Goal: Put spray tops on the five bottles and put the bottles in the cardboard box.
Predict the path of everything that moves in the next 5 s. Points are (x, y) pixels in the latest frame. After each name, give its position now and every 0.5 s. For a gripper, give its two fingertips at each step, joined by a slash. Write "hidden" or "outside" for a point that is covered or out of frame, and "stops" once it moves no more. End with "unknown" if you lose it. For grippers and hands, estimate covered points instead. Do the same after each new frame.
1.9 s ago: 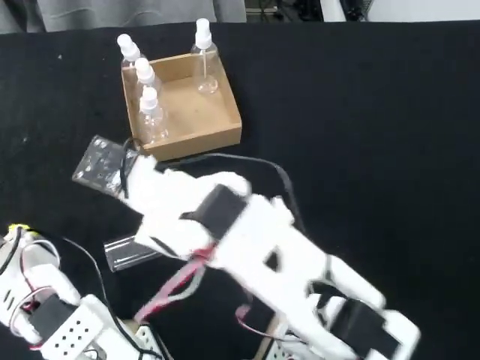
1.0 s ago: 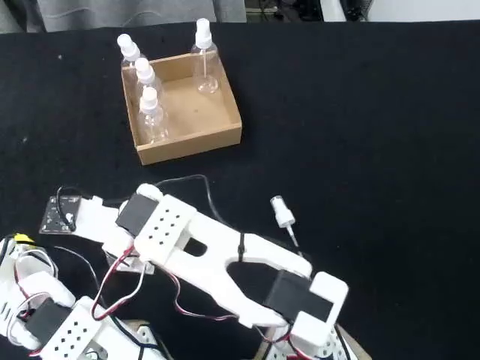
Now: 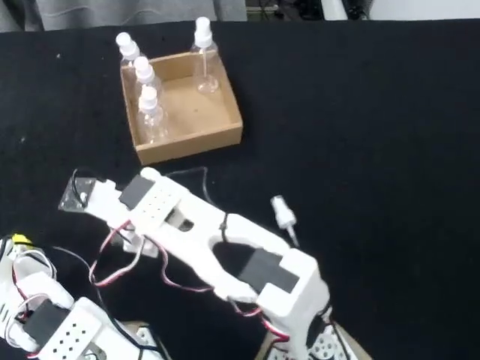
clear plastic bottle: (155, 240) (158, 241) (173, 230) (211, 216) (270, 211) (323, 211) (335, 225) (337, 242) (312, 254) (284, 262) (269, 261)
white spray top with tube: (292, 236) (292, 236) (292, 236) (292, 236) (292, 236) (292, 236) (292, 236) (292, 236) (271, 237) (249, 237) (237, 230)
left gripper: (10, 238)/(17, 235) (12, 237)/(18, 234) (22, 229)/(29, 226) (69, 207)/(76, 204) (83, 203)/(90, 200) stops
right gripper: (156, 254)/(153, 226) (160, 256)/(159, 227) (175, 246)/(178, 216) (209, 232)/(219, 204) (265, 225)/(281, 201) (317, 224)/(335, 202) (330, 239)/(344, 214) (332, 257)/(346, 231) (309, 269)/(320, 242) (283, 277)/(291, 250) (268, 276)/(279, 250)

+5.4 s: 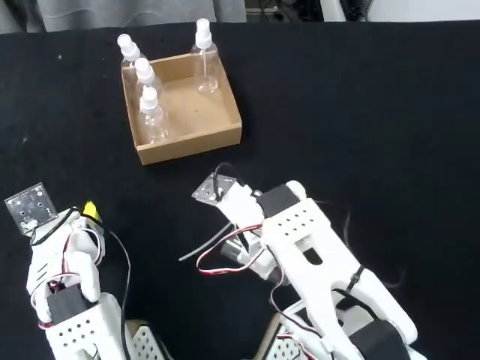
clear plastic bottle: (258, 260) (277, 230) (299, 216) (311, 209) (318, 200) (319, 196) (322, 189) (325, 192) (329, 194) stops
right gripper: (256, 275)/(269, 250) (270, 242)/(291, 225) (288, 226)/(313, 213) (298, 212)/(325, 211) (305, 195)/(329, 211) (310, 185)/(325, 209) (317, 176)/(324, 204) (320, 178)/(326, 207) (324, 179)/(328, 210) (328, 176)/(332, 210) (342, 160)/(348, 198)

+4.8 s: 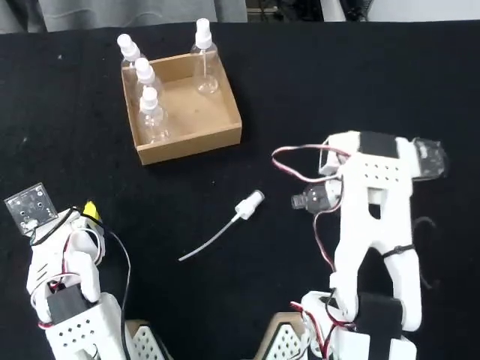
clear plastic bottle: (331, 196) (331, 196) (331, 196) (331, 196) (331, 196) (331, 196) (331, 196) (331, 198) (335, 205) stops
right gripper: (333, 171)/(336, 209) (336, 164)/(355, 194) (327, 176)/(361, 184) (327, 189)/(359, 175) (330, 200)/(354, 169) (330, 211)/(345, 174) (330, 214)/(337, 177) (331, 214)/(338, 180) (329, 220)/(341, 185) (327, 220)/(344, 187) (328, 222)/(339, 187)

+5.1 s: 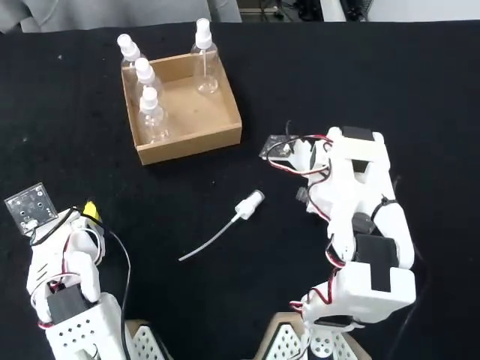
clear plastic bottle: (337, 208) (337, 208) (337, 208) (336, 215) (336, 213) (329, 205) (322, 195) (336, 181) (353, 173) (366, 166) (370, 168)
left gripper: (83, 204)/(90, 201) (83, 204)/(90, 201) (83, 204)/(90, 201) (83, 204)/(90, 201) (83, 204)/(90, 201) (86, 207)/(93, 205) (93, 219)/(100, 218) (113, 210)/(124, 208) (135, 207)/(156, 211) (160, 206)/(189, 216) (190, 204)/(215, 219)
right gripper: (329, 222)/(339, 187) (329, 222)/(339, 187) (330, 224)/(341, 190) (331, 229)/(340, 200) (328, 226)/(338, 198) (317, 214)/(333, 189) (305, 197)/(331, 182) (319, 180)/(351, 172) (336, 170)/(369, 171) (349, 163)/(383, 169) (354, 164)/(387, 171)

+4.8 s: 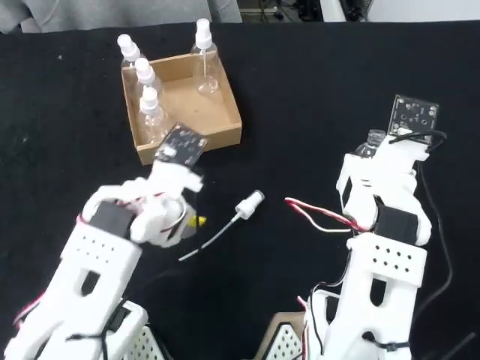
clear plastic bottle: (366, 166) (377, 170) (377, 169) (377, 169) (377, 169) (377, 169) (377, 169) (349, 163) (310, 164) (277, 173) (250, 184)
white spray top with tube: (228, 224) (228, 224) (228, 224) (228, 224) (226, 218) (221, 212) (208, 206) (189, 197) (178, 181) (161, 158) (157, 150)
left gripper: (178, 208)/(205, 220) (209, 197)/(229, 216) (238, 187)/(259, 206) (243, 192)/(264, 210) (250, 196)/(262, 209) (246, 193)/(257, 205) (233, 184)/(245, 195) (211, 171)/(225, 179) (189, 151)/(205, 154) (153, 130)/(171, 126) (141, 125)/(163, 121)
right gripper: (349, 163)/(383, 169) (360, 166)/(393, 174) (361, 164)/(394, 173) (361, 164)/(394, 173) (361, 164)/(394, 173) (361, 164)/(394, 173) (361, 164)/(394, 173) (332, 158)/(366, 163) (292, 162)/(327, 159) (259, 175)/(292, 162) (229, 191)/(262, 172)

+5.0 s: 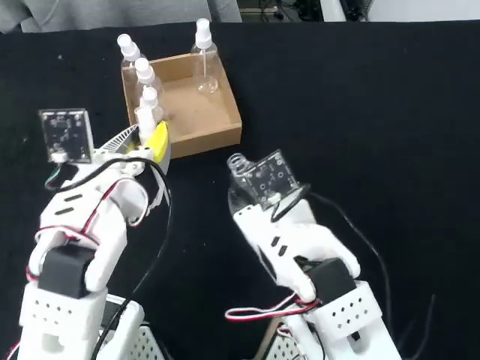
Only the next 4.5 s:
clear plastic bottle: (250, 184) (234, 189) (219, 193) (212, 198) (208, 202) stops
white spray top with tube: (157, 150) (138, 148) (119, 145) (113, 146) (111, 147) (115, 151) (122, 158) (132, 164) (147, 172) (166, 183)
left gripper: (141, 125)/(163, 121) (116, 126)/(131, 117) (91, 126)/(99, 113) (82, 128)/(89, 113) (79, 130)/(85, 115) (81, 134)/(88, 119) (88, 140)/(97, 125) (100, 145)/(110, 131) (118, 149)/(131, 138) (138, 156)/(155, 148)
right gripper: (229, 191)/(262, 172) (213, 194)/(245, 171) (197, 197)/(228, 170) (190, 202)/(221, 174) (185, 208)/(215, 179) (183, 210)/(212, 180) stops

